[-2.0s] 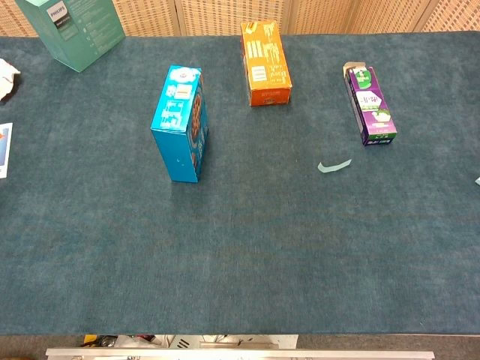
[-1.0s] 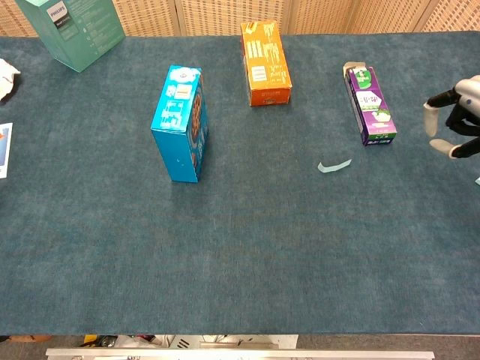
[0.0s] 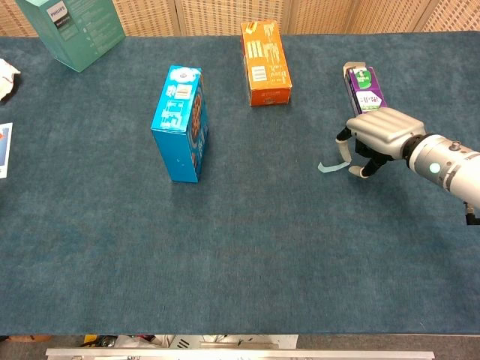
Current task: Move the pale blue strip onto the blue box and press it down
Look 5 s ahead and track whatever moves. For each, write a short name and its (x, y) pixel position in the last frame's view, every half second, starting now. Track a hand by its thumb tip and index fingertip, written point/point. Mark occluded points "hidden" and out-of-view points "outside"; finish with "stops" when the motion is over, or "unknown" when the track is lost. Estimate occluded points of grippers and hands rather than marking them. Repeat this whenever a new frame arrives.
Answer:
pale blue strip: (334, 167) (334, 167) (333, 166) (332, 164) (312, 141) (263, 106) (217, 87) (195, 77) (178, 84) (173, 87) (172, 88)
right robot hand: (350, 169)/(348, 160) (340, 170)/(338, 161) (338, 169)/(336, 161) (337, 164)/(335, 160) (317, 140)/(315, 137) (269, 104)/(267, 101) (223, 84)/(222, 81) (201, 76)/(198, 71) (185, 82)/(183, 77) (179, 84)/(176, 80) (174, 82)/(171, 76)

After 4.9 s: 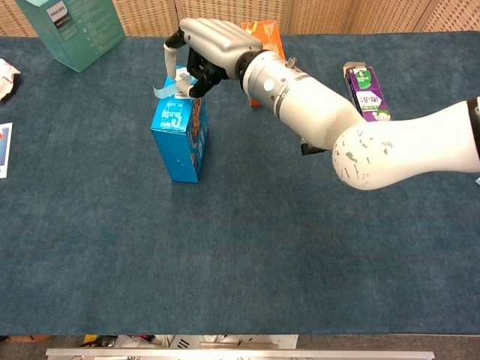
pale blue strip: (172, 88) (172, 88) (172, 89) (173, 91) (177, 97) stops
left robot hand: outside outside outside outside outside outside (0, 107)/(31, 83) (39, 110)/(76, 86) (79, 113)/(117, 93) (103, 110)/(138, 92) (114, 113)/(148, 95)
right robot hand: (178, 84)/(173, 77) (162, 72)/(166, 70) (161, 78)/(167, 77) (168, 83)/(172, 82) (172, 78)/(177, 76) (218, 38)/(210, 32) (309, 6)/(302, 4) (373, 0)/(368, 0) (398, 0)/(393, 0) (412, 0)/(407, 0) outside

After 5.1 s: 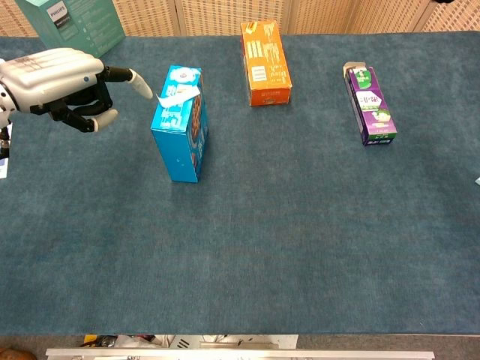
left robot hand: (115, 113)/(150, 96) (117, 112)/(151, 96) (121, 114)/(156, 98) (123, 118)/(159, 103) (121, 114)/(158, 98) (128, 114)/(166, 95) (134, 118)/(172, 99) (133, 127)/(170, 110) (131, 133)/(169, 115) (129, 134)/(168, 115) (123, 135)/(163, 117)

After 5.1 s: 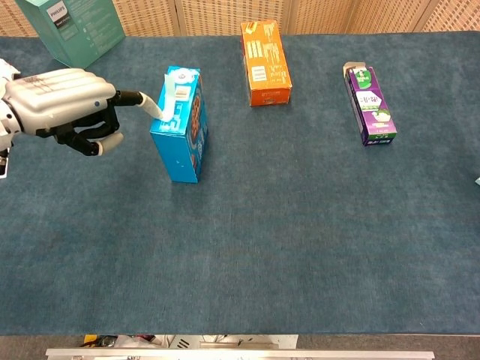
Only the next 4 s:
left robot hand: (121, 136)/(161, 117) (124, 136)/(163, 117) (129, 137)/(168, 118) (134, 137)/(172, 119) (139, 133)/(176, 115) (127, 125)/(164, 106) (90, 111)/(125, 86) (11, 100)/(38, 65) outside

